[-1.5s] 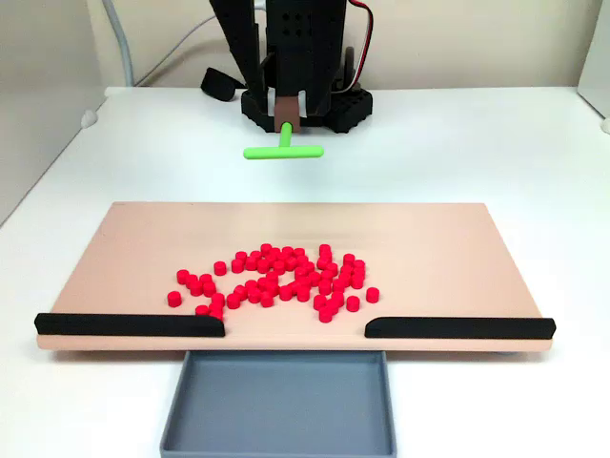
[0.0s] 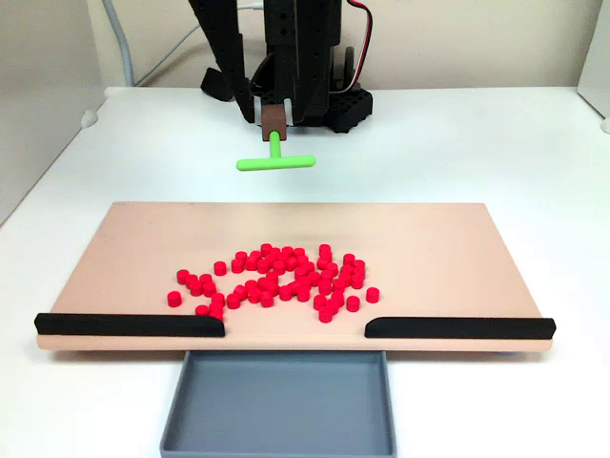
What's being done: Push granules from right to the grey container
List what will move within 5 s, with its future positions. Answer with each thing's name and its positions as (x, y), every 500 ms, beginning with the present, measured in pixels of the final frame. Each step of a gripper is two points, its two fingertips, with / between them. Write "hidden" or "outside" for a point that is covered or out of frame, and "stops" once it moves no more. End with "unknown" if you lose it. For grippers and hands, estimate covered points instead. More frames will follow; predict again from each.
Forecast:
green T-shaped pusher with brown handle: (274, 142) (277, 143) (279, 145) (281, 146) (207, 160) (143, 178) (117, 211) (99, 240) (108, 255) (112, 266) (121, 272)
gripper: (283, 123)/(263, 123) (285, 123)/(265, 123) (285, 126)/(265, 126) (285, 125)/(265, 125) (185, 128)/(166, 132) (124, 155)/(108, 161) (79, 202)/(64, 210) (66, 224)/(50, 234) (75, 238)/(60, 248) (74, 251)/(59, 262) (86, 260)/(72, 270)

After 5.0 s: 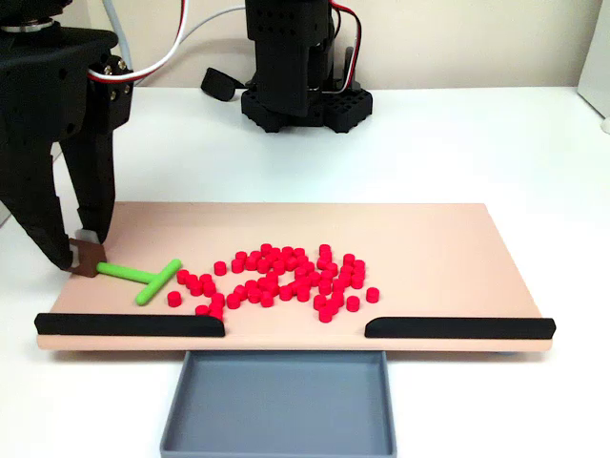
green T-shaped pusher with brown handle: (121, 272) (128, 274) (134, 276) (141, 279) (149, 281) (154, 283) (163, 285) (171, 286) (181, 285) (184, 285) (191, 286)
single red granule: (216, 316) (216, 316) (216, 316) (216, 316) (216, 316) (216, 316) (218, 318) (221, 320) (224, 323) (226, 325) (229, 327)
gripper: (86, 260)/(72, 270) (93, 262)/(79, 273) (99, 266)/(86, 277) (108, 269)/(97, 280) (115, 271)/(103, 283) (123, 273)/(110, 283) (131, 274)/(119, 283) (140, 276)/(128, 285) (153, 273)/(142, 282) (158, 273)/(147, 283) (163, 274)/(151, 283)

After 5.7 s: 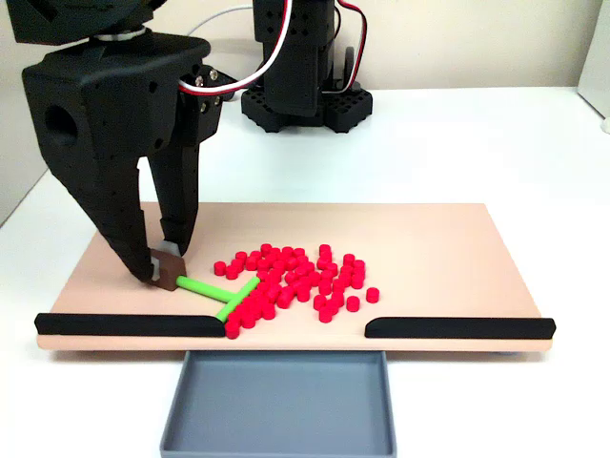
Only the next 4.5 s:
green T-shaped pusher with brown handle: (201, 287) (205, 289) (207, 289) (209, 282) (209, 261) (222, 223) (254, 159) (305, 148) stops
single red granule: (233, 331) (233, 351) (233, 408) (234, 452) stops
gripper: (174, 274)/(163, 283) (179, 274)/(168, 282) (181, 274)/(170, 283) (181, 275)/(169, 285) (181, 264)/(170, 272) (168, 207)/(154, 212) (256, 132)/(239, 132) (322, 131)/(307, 131) (322, 124)/(306, 124) (322, 125)/(307, 125)

